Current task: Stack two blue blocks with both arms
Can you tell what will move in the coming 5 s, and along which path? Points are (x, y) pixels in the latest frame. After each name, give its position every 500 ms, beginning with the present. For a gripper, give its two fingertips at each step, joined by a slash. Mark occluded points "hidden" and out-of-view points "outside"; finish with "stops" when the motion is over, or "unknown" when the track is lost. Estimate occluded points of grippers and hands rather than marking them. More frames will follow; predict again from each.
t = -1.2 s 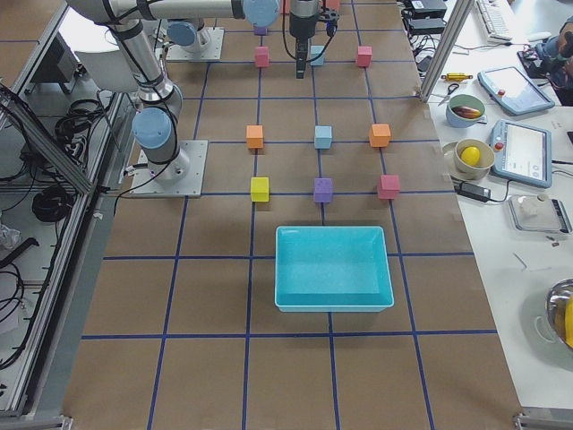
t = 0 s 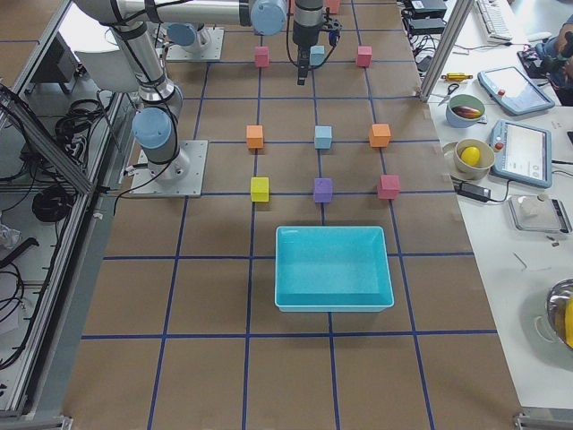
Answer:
light blue block: (323, 137) (323, 137) (323, 137) (323, 137) (323, 137) (323, 128) (322, 113) (321, 97) (320, 90) stops
left gripper: (301, 85)/(301, 77) (312, 106)/(312, 97) (322, 127)/(323, 117) (326, 139)/(327, 128) (322, 142)/(323, 131) (320, 134)/(321, 124) (320, 118)/(320, 109) (319, 101)/(320, 93) (320, 94)/(321, 86) (323, 95)/(324, 86) (325, 95)/(326, 87)
right gripper: (306, 37)/(306, 30) (313, 39)/(313, 32) (319, 41)/(320, 34) (321, 47)/(322, 39) (319, 55)/(319, 48) (318, 58)/(318, 51) (318, 57)/(318, 51) (318, 56)/(318, 50) stops

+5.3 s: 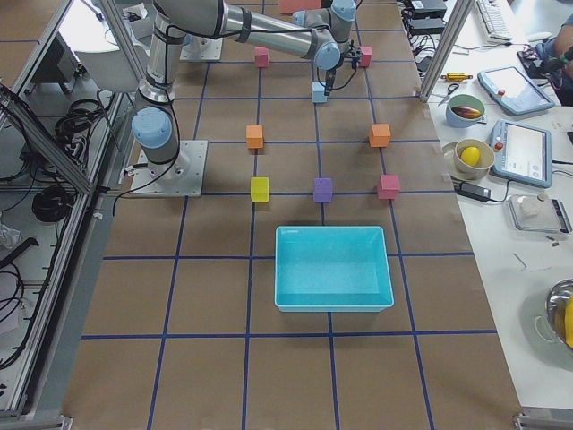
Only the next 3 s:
left gripper: (327, 96)/(328, 87) (326, 95)/(327, 86) (316, 86)/(317, 78) (310, 83)/(311, 75) (309, 86)/(310, 78) (307, 88)/(308, 79) (302, 85)/(303, 76)
right gripper: (319, 51)/(319, 45) (320, 64)/(320, 57) (322, 76)/(322, 69) (323, 79)/(323, 72) (325, 75)/(325, 67) (323, 69)/(323, 61) (312, 59)/(312, 52)

